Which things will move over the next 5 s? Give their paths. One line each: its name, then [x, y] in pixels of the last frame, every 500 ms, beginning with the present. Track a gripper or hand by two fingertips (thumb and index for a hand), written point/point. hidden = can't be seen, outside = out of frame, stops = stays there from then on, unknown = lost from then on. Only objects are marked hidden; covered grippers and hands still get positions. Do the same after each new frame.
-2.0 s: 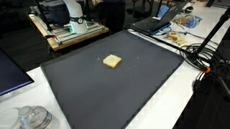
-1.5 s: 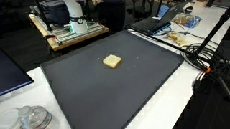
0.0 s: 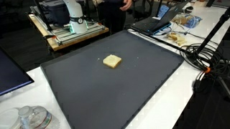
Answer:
white plastic scraper: hidden hidden hidden hidden [121, 1] [122, 8] [124, 16] [124, 16] [124, 16] [124, 16] [128, 27]
hand on the right: [124, 3]/[120, 9] [134, 8]/[135, 10] [130, 7]/[131, 9] [125, 5]/[127, 6] [123, 5]/[125, 6] [127, 5]/[128, 6] [130, 4]/[131, 6] stops
hand on the left: [96, 0]/[95, 4] [101, 1]/[99, 4] [101, 1]/[100, 4] [97, 1]/[96, 5] [96, 1]/[95, 5] [99, 1]/[98, 4] [102, 1]/[101, 4] stops
gripper: outside outside outside outside outside [120, 10]/[121, 10] [118, 18]/[118, 18] [117, 18]/[118, 18] [117, 18]/[118, 18] [117, 18]/[118, 18] [121, 28]/[121, 28]

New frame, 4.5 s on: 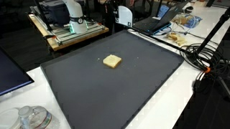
white plastic scraper: [124, 16] [128, 28] [130, 38] [133, 41] [133, 43] [132, 45] [128, 47] [123, 46] [119, 43] [116, 39] [114, 37]
gripper: [117, 18]/[118, 18] [122, 29]/[122, 29] [124, 39]/[124, 39] [128, 41]/[128, 41] [128, 42]/[128, 42] [127, 44]/[127, 44] [123, 47]/[124, 47] [119, 46]/[119, 46] [117, 41]/[117, 41] [113, 38]/[114, 38] [109, 37]/[110, 37]

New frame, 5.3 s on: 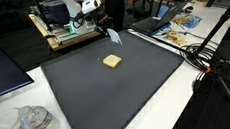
white plastic scraper: [115, 37] [113, 49] [114, 60] [117, 64] [121, 67] [121, 67] [121, 62] [125, 60] [126, 53] [126, 44] [121, 42]
gripper: [109, 38]/[110, 37] [107, 48]/[108, 48] [108, 57]/[108, 57] [112, 63]/[113, 63] [114, 66]/[114, 65] [114, 64]/[114, 64] [113, 57]/[113, 57] [118, 56]/[118, 56] [122, 52]/[122, 52] [120, 42]/[121, 42] [116, 40]/[117, 40]

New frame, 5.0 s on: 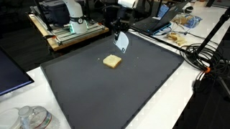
white plastic scraper: [121, 42] [121, 42] [116, 40] [113, 41] [113, 45] [112, 47] [110, 52] [109, 52] [109, 53] stops
gripper: [116, 40]/[117, 40] [116, 39]/[117, 39] [114, 37]/[114, 37] [115, 37]/[115, 38] [116, 42]/[116, 42] [117, 45]/[117, 45] [115, 50]/[115, 50] [114, 51]/[114, 51] [113, 51]/[113, 51] stops

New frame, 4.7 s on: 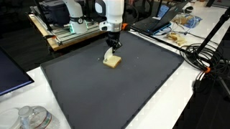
slice of bread: [112, 61] [112, 61] [113, 61] [113, 61] [114, 60] [115, 59] [115, 58] [115, 57] [115, 58] [115, 61] [115, 63]
white plastic scraper: [109, 55] [109, 55] [110, 55] [110, 54] [111, 53] [112, 52] [113, 52] [113, 51] [112, 52] [112, 55] [111, 57]
gripper: [113, 53]/[113, 53] [113, 53]/[114, 53] [114, 53]/[114, 53] [114, 52]/[115, 52] [115, 51]/[115, 51] [116, 49]/[116, 50] [116, 49]/[117, 49] [116, 48]/[117, 48] [116, 49]/[117, 49] [115, 51]/[115, 52] [114, 54]/[114, 54]

